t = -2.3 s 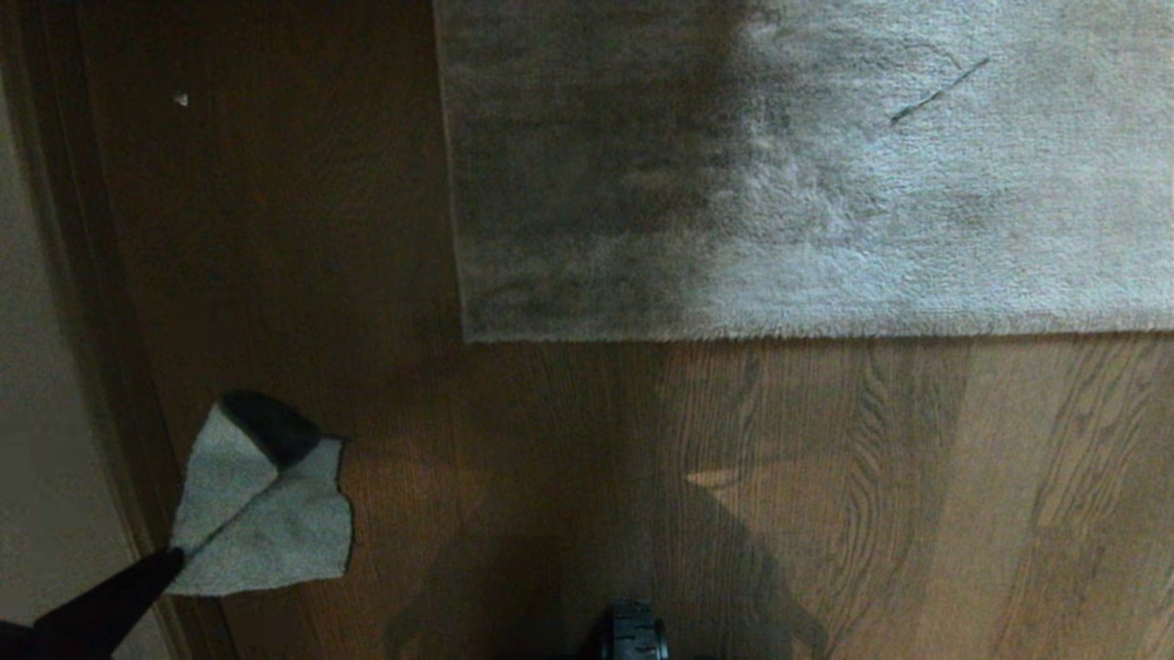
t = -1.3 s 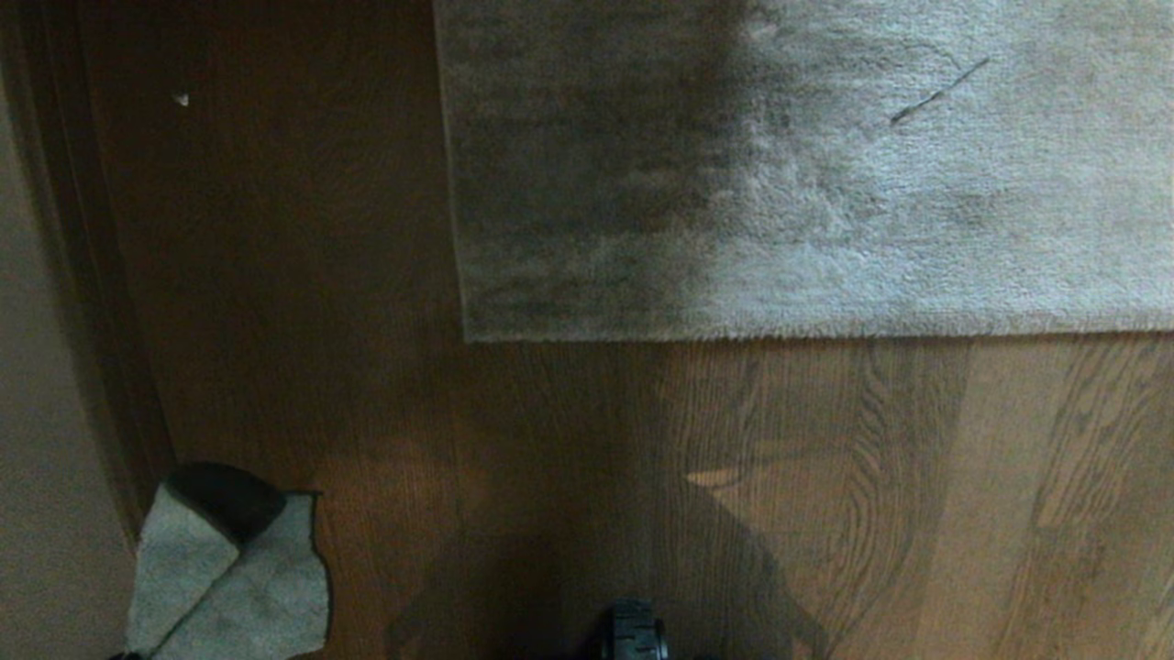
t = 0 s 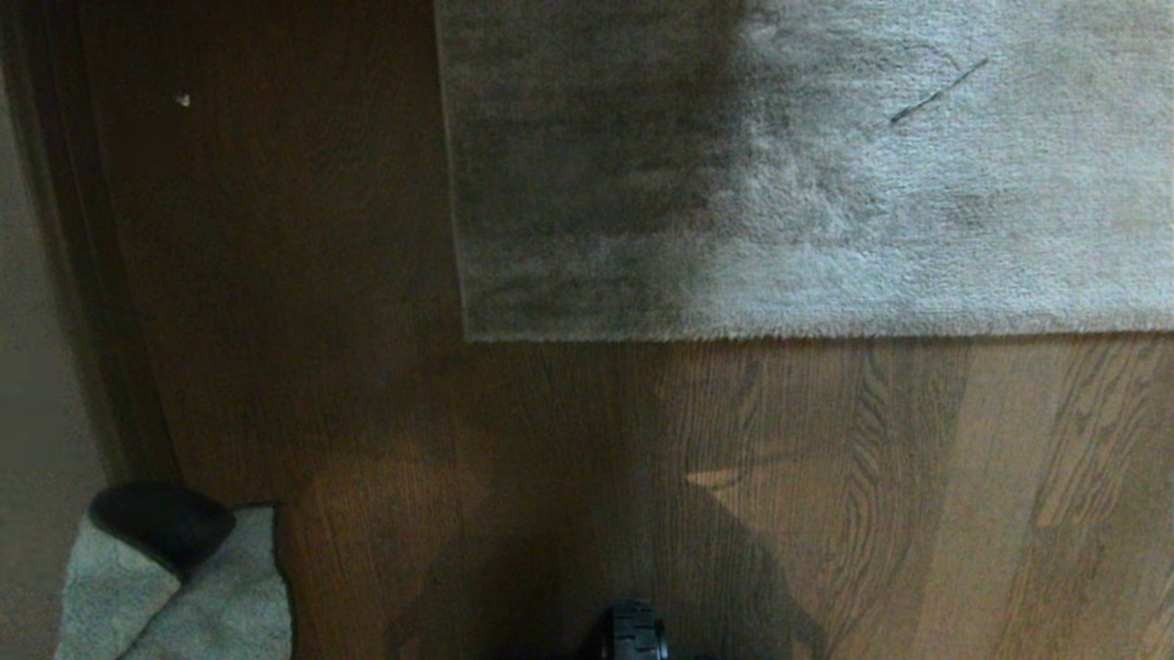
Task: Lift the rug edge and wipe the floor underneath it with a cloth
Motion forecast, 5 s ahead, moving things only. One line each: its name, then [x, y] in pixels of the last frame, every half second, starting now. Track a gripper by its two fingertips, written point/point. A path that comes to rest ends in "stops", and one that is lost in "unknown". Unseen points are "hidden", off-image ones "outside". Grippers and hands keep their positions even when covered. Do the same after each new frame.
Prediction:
robot's right gripper: outside outside outside outside outside outside outside outside outside [1113, 574]/[1113, 571] [986, 533]/[986, 531]

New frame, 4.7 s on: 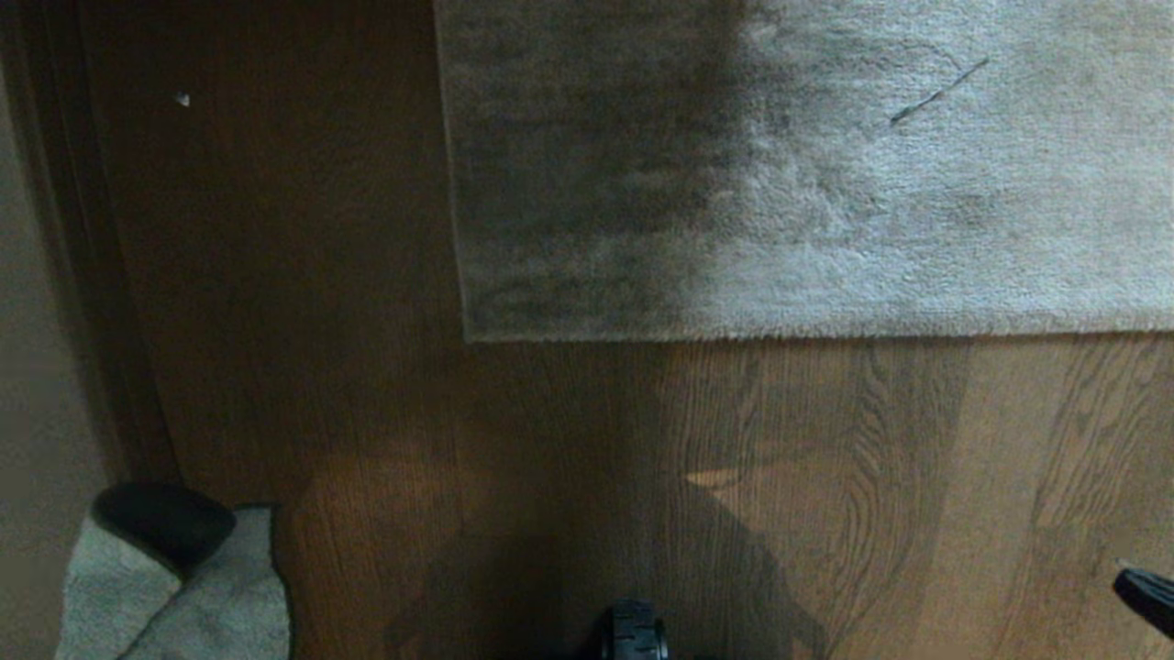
robot's right gripper: [1070, 572]/[1071, 569] [931, 505]/[931, 504] [775, 429]/[776, 428] [658, 383]/[659, 383] [624, 413]/[625, 413] [609, 453]/[620, 452] [611, 457]/[666, 454] [633, 404]/[700, 413] [616, 343]/[680, 372] [584, 303]/[636, 348] [562, 318]/[615, 361]

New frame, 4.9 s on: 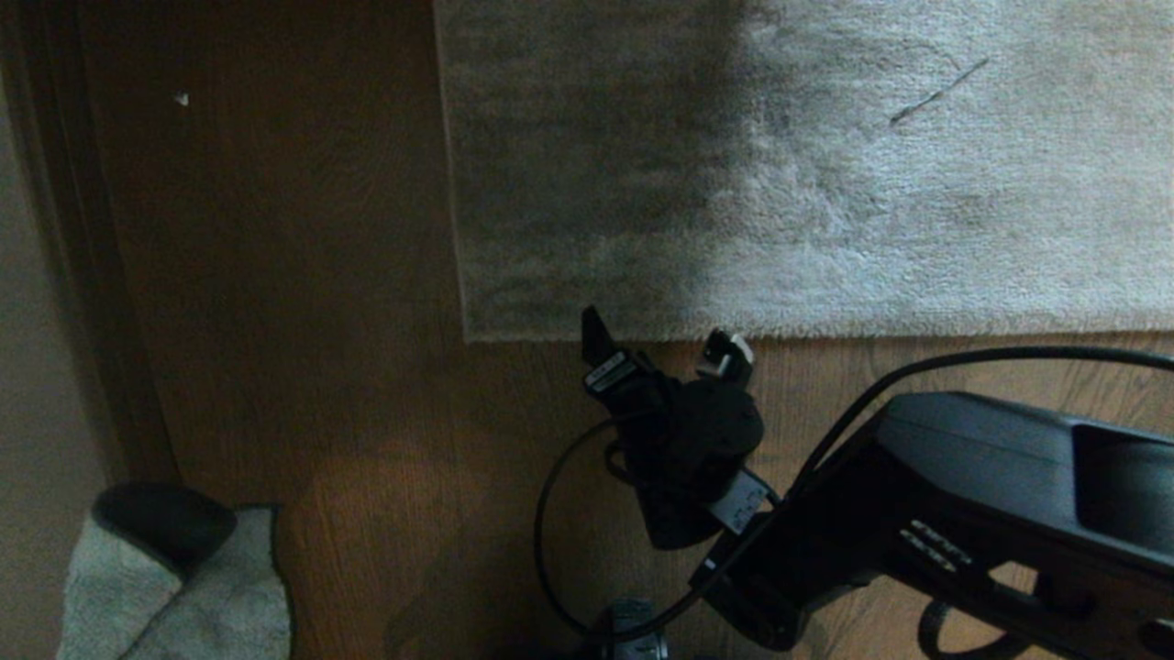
robot's right gripper: [565, 311]/[617, 355] [558, 328]/[611, 368] [565, 323]/[617, 364] [573, 319]/[624, 360] [580, 306]/[630, 348] [587, 282]/[636, 326] [602, 259]/[650, 306] [614, 232]/[664, 280] [613, 234]/[669, 278] [637, 271]/[695, 310] [657, 264]/[714, 305]

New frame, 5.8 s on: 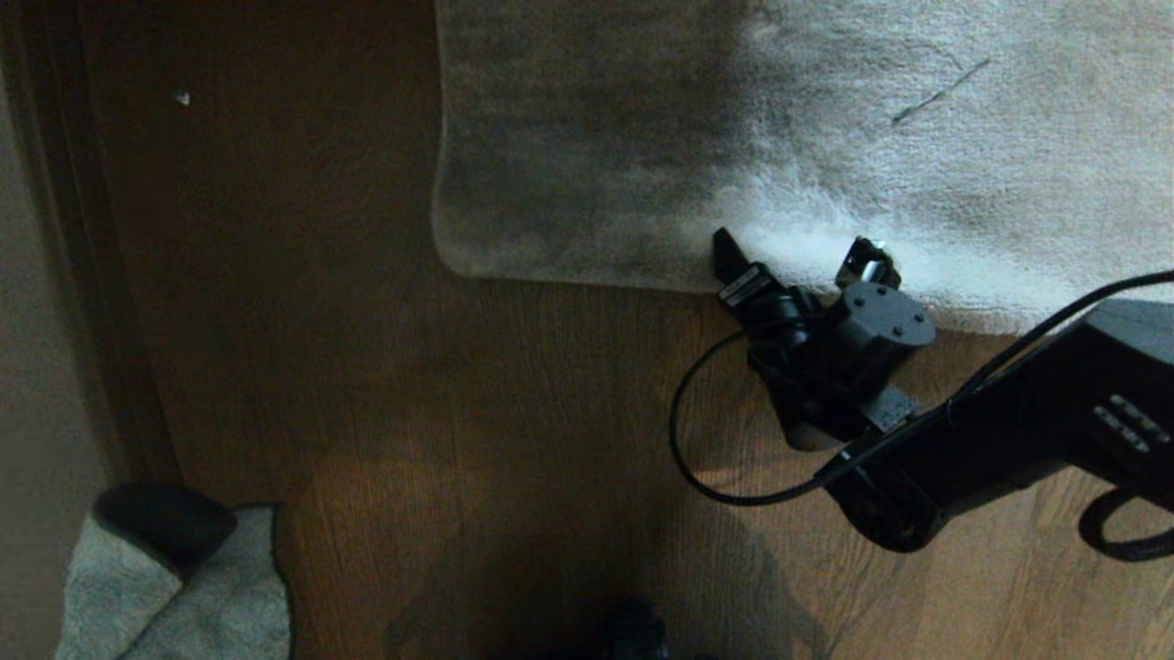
grey plush rug: [818, 152] [823, 142] [830, 119] [821, 110] [810, 108] [807, 130] [803, 153] [805, 166] stops
robot's right gripper: [715, 226]/[767, 274] [733, 199]/[783, 253] [720, 132]/[781, 184] [722, 89]/[790, 134] [736, 120]/[811, 152] [750, 32]/[827, 75] outside/[828, 5] outside/[812, 36] [642, 120]/[715, 150] [494, 308]/[575, 318] [483, 362]/[571, 375]

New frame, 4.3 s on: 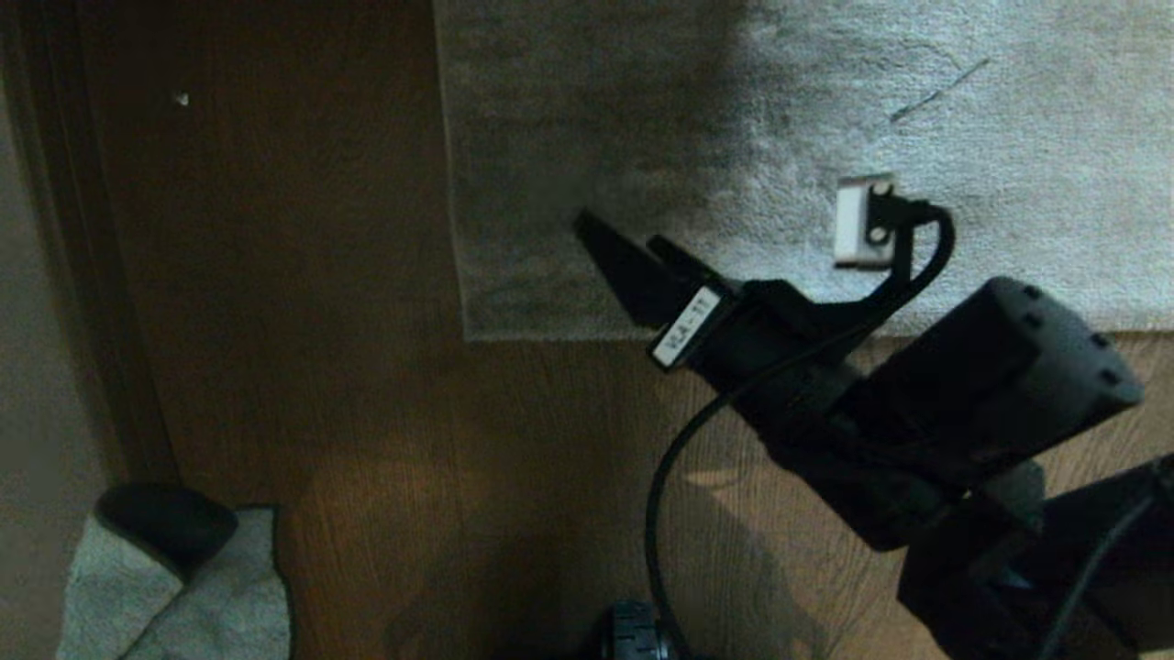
robot's right gripper: [553, 225]/[631, 243] [470, 342]/[556, 356] [491, 376]/[577, 388] [477, 359]/[559, 375] [477, 337]/[548, 363] [476, 333]/[541, 360] [482, 329]/[544, 355] [483, 316]/[545, 342] [471, 297]/[535, 321] [487, 260]/[547, 290] [478, 236]/[547, 262]

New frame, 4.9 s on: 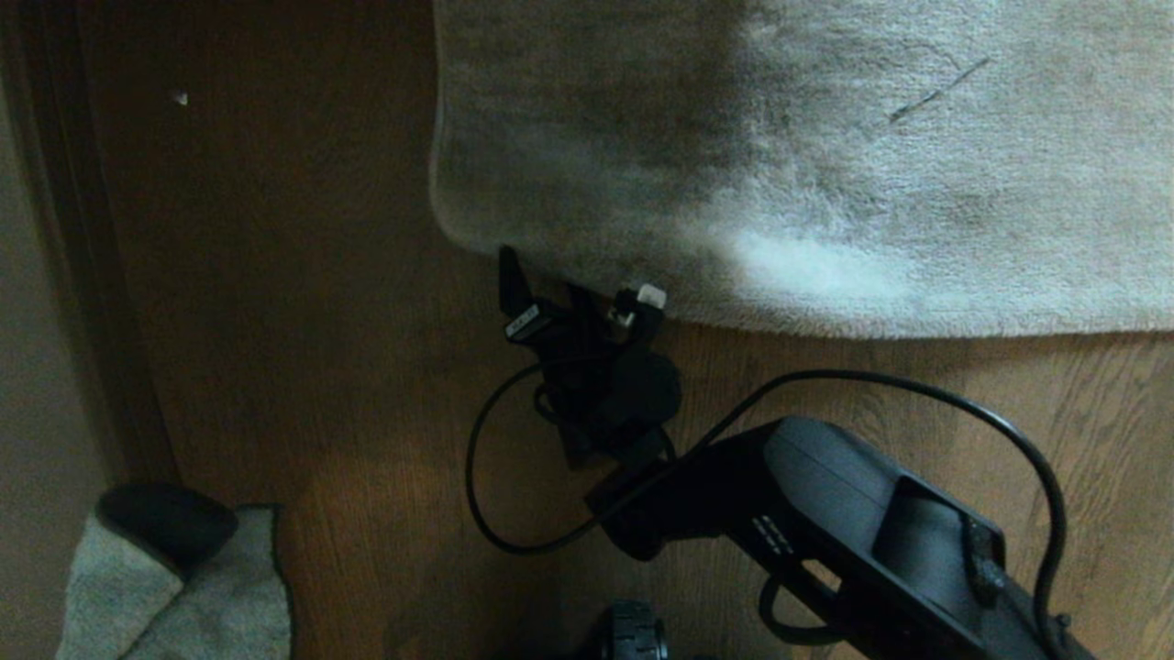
grey plush rug: [820, 160] [818, 160] [817, 161] [818, 161] [827, 156] [839, 148] [841, 138] [834, 142] [818, 155] stops
robot's right gripper: [479, 242]/[546, 269] [459, 244]/[538, 258] [464, 271]/[545, 277] [525, 280]/[597, 289] [547, 233]/[620, 250] [543, 191]/[625, 213] [491, 164]/[588, 191] [488, 126]/[591, 164] [518, 194]/[608, 232] [535, 204]/[599, 260] [579, 185]/[613, 254]

